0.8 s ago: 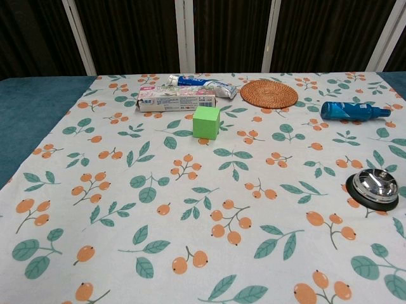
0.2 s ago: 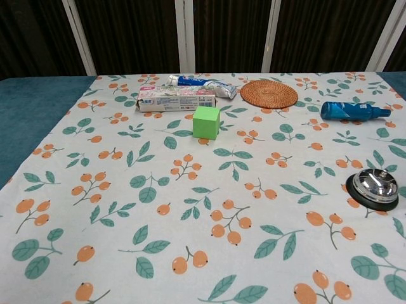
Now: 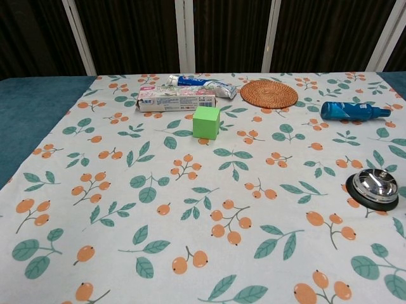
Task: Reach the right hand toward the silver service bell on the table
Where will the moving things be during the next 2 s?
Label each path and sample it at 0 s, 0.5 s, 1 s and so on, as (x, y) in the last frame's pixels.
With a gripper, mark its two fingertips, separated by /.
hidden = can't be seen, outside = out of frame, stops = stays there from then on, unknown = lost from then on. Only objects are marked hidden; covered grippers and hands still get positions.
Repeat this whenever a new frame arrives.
orange robot gripper: outside (378, 142)/(384, 137) (374, 152)/(381, 147) (372, 170)/(380, 164) (376, 150)/(383, 144)

